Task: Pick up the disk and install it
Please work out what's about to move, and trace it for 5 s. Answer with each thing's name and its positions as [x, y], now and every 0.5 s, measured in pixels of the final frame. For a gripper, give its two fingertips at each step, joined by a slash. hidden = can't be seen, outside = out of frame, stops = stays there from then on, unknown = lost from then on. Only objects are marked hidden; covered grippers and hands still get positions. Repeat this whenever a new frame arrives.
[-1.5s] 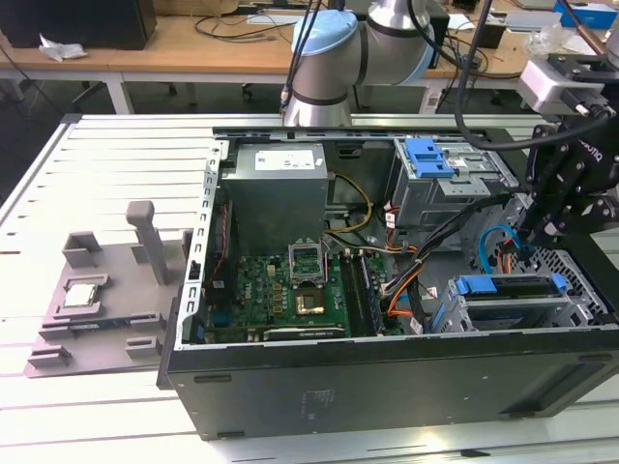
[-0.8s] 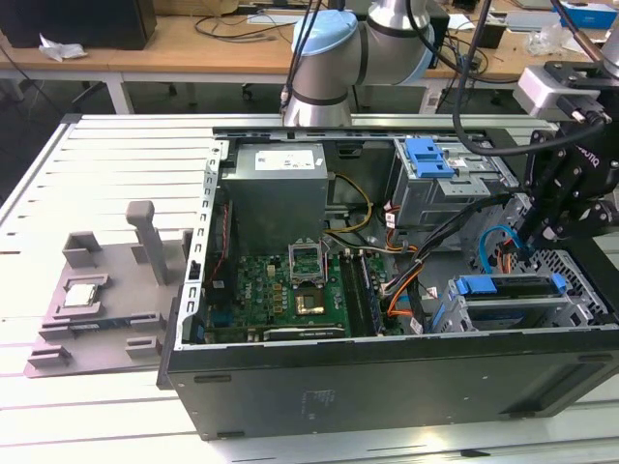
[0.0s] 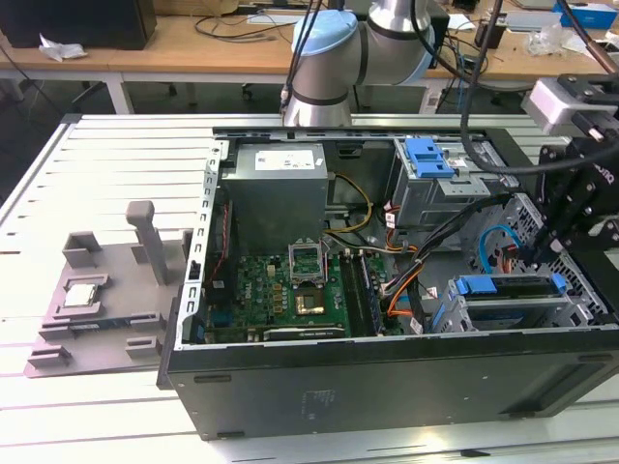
black robot gripper: [522, 258]/[527, 266] [523, 262]/[527, 270] [523, 266]/[528, 274] [523, 271]/[528, 278] [523, 275]/[528, 282] [523, 276]/[528, 283] [523, 276]/[527, 284] [523, 277]/[528, 285] [526, 267]/[536, 280] [529, 253]/[545, 274] [533, 239]/[554, 268]

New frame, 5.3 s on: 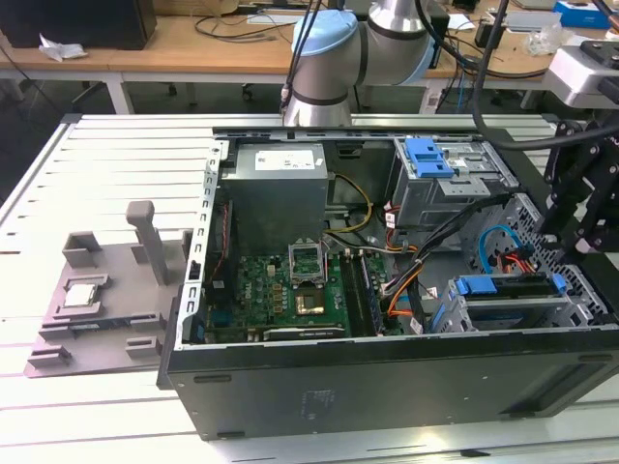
black robot gripper: [535, 231]/[560, 264] [527, 231]/[551, 264] [518, 232]/[542, 265] [510, 232]/[533, 266] [504, 233]/[527, 266] [503, 234]/[525, 268] [502, 236]/[522, 270] [503, 243]/[517, 267] [506, 253]/[511, 260] [508, 260]/[512, 267] [508, 265]/[513, 273]

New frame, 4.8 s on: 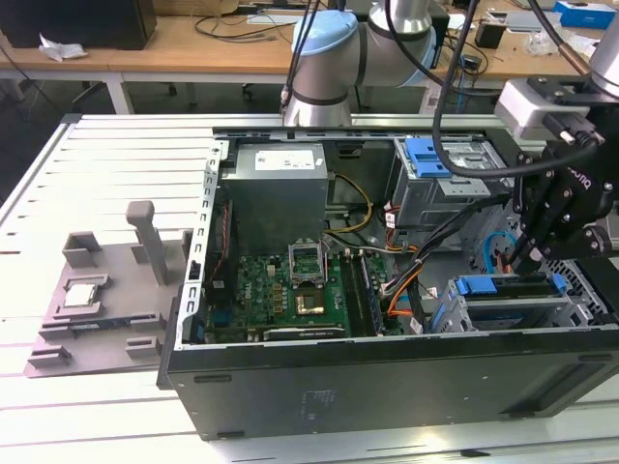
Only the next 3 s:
black robot gripper: [509, 264]/[514, 272] [507, 268]/[512, 276] [505, 272]/[510, 280] [502, 276]/[507, 284] [500, 277]/[505, 285] [503, 269]/[509, 280] [506, 261]/[514, 275]

